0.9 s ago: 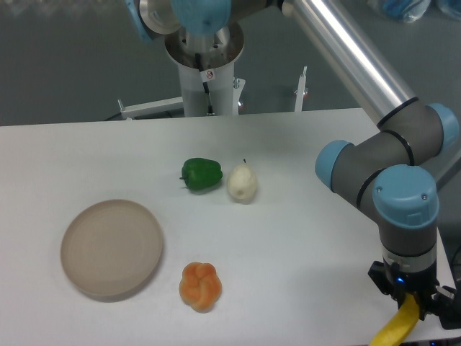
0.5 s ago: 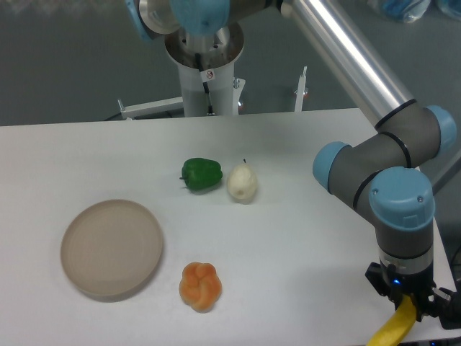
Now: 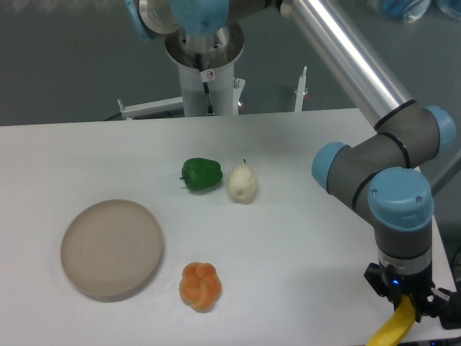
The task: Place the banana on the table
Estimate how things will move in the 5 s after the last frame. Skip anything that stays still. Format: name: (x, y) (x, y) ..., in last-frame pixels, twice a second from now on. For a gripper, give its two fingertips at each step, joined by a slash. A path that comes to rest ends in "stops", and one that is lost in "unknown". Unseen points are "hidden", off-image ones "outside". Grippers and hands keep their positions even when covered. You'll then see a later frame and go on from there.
yellow banana: (405, 310) (365, 305) (324, 273) (308, 237) (299, 222) (291, 228) (288, 233) stops
gripper: (417, 316)/(406, 312) (385, 318)/(374, 314) (328, 267)/(319, 264) (316, 232)/(309, 228) (305, 225)/(298, 221) (297, 231)/(290, 227) (295, 238)/(288, 234) (293, 237)/(286, 233) (294, 238)/(286, 233) (294, 237)/(286, 232) (303, 242)/(281, 228)

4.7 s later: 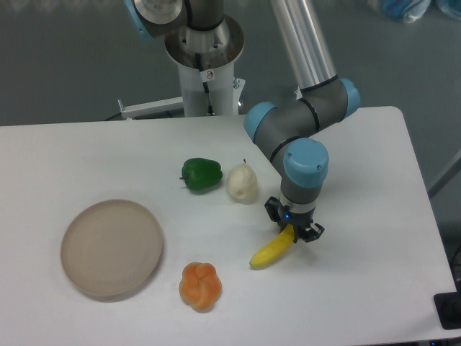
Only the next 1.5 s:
gripper: (294, 238)/(286, 232) (311, 244)/(281, 226) (332, 256)/(295, 237) (366, 285)/(323, 265)

